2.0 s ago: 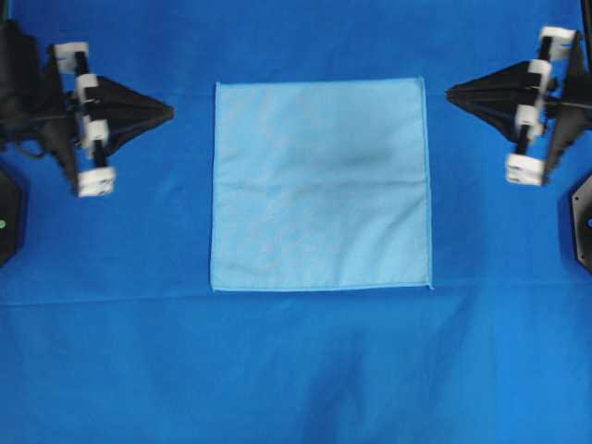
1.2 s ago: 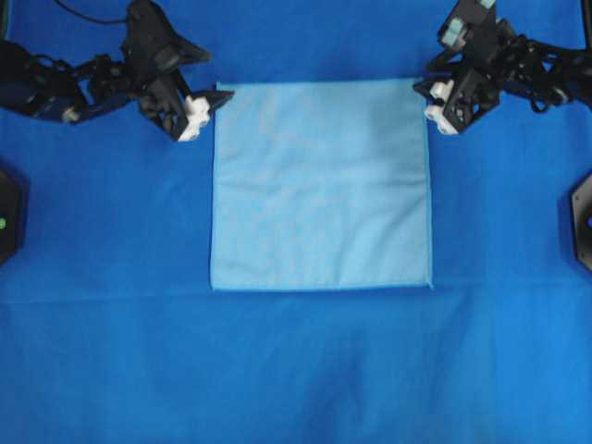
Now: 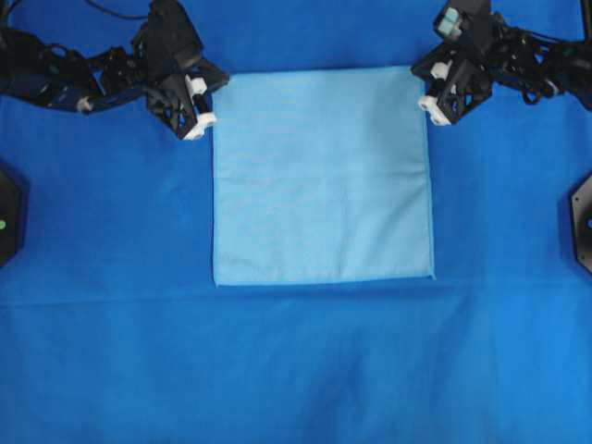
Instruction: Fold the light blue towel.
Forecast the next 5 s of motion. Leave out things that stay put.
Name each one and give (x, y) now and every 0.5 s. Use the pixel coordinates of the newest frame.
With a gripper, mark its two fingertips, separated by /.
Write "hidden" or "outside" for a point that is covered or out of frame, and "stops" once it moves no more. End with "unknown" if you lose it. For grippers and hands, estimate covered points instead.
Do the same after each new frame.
light blue towel: (323, 176) (322, 178) (322, 202) (321, 221) (321, 227) (320, 229) (320, 231) (321, 232) (322, 229) (322, 222) (318, 199)
robot's left gripper: (227, 70)/(230, 76) (228, 64)/(231, 71) (225, 160)/(226, 167) (227, 244)/(226, 251) (227, 265)/(226, 273) (234, 243)/(229, 289) (232, 204)/(230, 249) (233, 171)/(236, 214) (228, 164)/(233, 202) (227, 183)/(228, 191) (216, 167)/(216, 175)
robot's right gripper: (412, 69)/(421, 56) (413, 75)/(422, 62) (414, 161)/(420, 146) (417, 241)/(422, 225) (418, 256)/(421, 240) (412, 273)/(423, 224) (411, 253)/(418, 198) (409, 198)/(426, 151) (405, 197)/(423, 153) (411, 182)/(417, 167) (416, 155)/(424, 140)

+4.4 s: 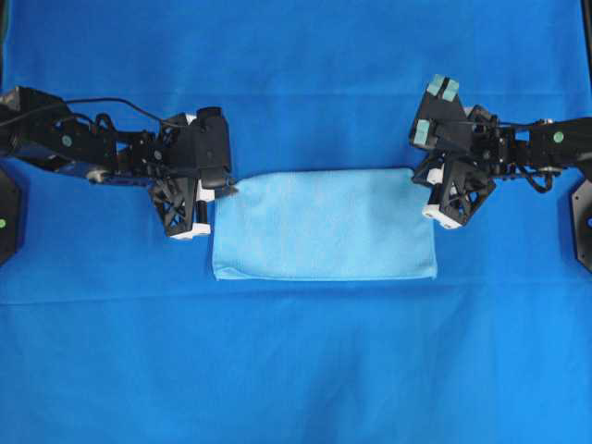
light blue towel: (324, 225) (316, 215) (324, 145) (326, 166) (327, 174) (346, 180) (429, 180) (408, 190) (372, 190) (346, 190) (338, 192)
robot's left gripper: (227, 183)/(228, 191) (216, 175)/(216, 183) (215, 144)/(216, 153) (232, 190)/(231, 200) (305, 267)/(303, 277) (349, 276)/(347, 286) (446, 291)/(443, 301) (411, 288)/(409, 297) (320, 283)/(318, 291) (327, 276)/(325, 294) (314, 240)/(307, 303)
robot's right gripper: (411, 182)/(417, 167) (411, 165)/(418, 150) (438, 130)/(446, 113) (422, 104)/(431, 87) (353, 47)/(363, 30) (348, 46)/(357, 29) (424, 61)/(434, 44) (385, 69)/(394, 53) (319, 76)/(327, 60) (311, 85)/(323, 54) (314, 93)/(334, 45)

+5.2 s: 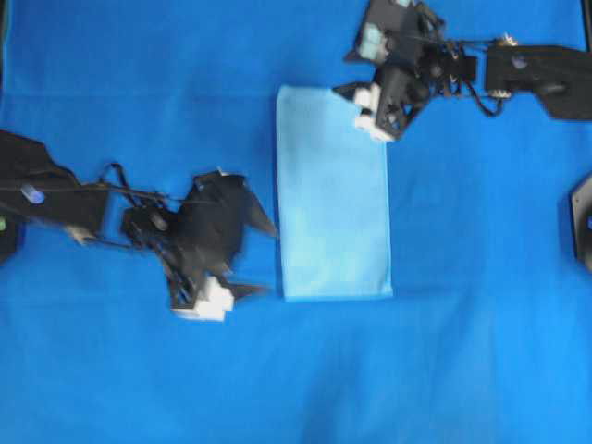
light blue towel: (334, 192) (334, 192) (334, 192) (334, 192) (334, 192) (334, 191) (334, 189) (334, 186) (335, 178) (339, 161) (340, 174)
robot's left gripper: (282, 230)/(273, 296) (203, 157)/(200, 227) (170, 145)/(170, 212) (171, 141)/(173, 208) (242, 97)/(256, 157) (276, 75)/(297, 123) (277, 69)/(298, 111) (284, 92)/(287, 99) (296, 64)/(299, 71) (299, 53)/(302, 60) (305, 97)/(307, 106)
robot's right gripper: (327, 97)/(346, 46) (394, 138)/(410, 82) (439, 167)/(450, 114) (439, 162)/(450, 110) (399, 111)/(421, 67) (368, 99)/(391, 59) (361, 105)/(383, 68) (372, 99)/(381, 84) (386, 75)/(395, 60) (388, 56)/(399, 41) (402, 94)/(412, 77)

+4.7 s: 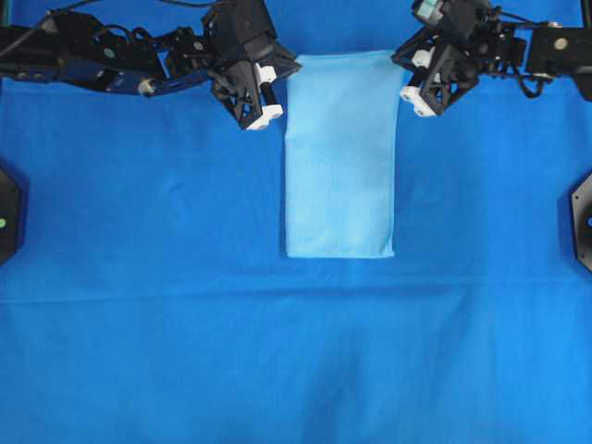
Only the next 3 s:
light blue towel: (340, 154) (340, 187) (340, 202) (340, 204) (340, 206) stops
robot's left gripper: (302, 59)/(305, 66) (302, 137)/(303, 146) (294, 208)/(294, 216) (291, 231)/(290, 239) (294, 218)/(292, 258) (292, 210)/(288, 252) (243, 193)/(239, 240)
robot's right gripper: (393, 61)/(403, 46) (407, 123)/(416, 106) (408, 186)/(416, 169) (395, 215)/(402, 198) (385, 245)/(401, 197) (371, 260)/(384, 211) (392, 262)/(404, 207)

